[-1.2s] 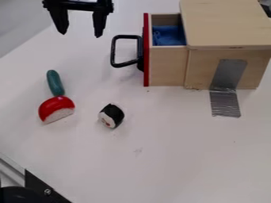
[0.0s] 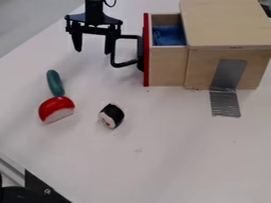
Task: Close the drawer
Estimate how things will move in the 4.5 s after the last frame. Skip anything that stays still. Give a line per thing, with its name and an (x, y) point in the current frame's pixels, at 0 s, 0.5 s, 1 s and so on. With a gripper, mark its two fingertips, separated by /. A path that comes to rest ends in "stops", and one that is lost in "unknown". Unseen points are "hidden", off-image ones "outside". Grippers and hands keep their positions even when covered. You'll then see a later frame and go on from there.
wooden drawer with red front: (174, 50) (177, 50) (182, 50) (187, 50) (199, 50) (208, 50) (210, 50) stops
black robot gripper: (79, 52)/(107, 55) (82, 56)/(108, 59) (85, 58)/(111, 61) (88, 60)/(115, 64) (100, 59)/(126, 64) (108, 59)/(134, 65) (110, 58)/(135, 64) (108, 53)/(133, 59) (95, 33)/(122, 39) (82, 14)/(111, 19)

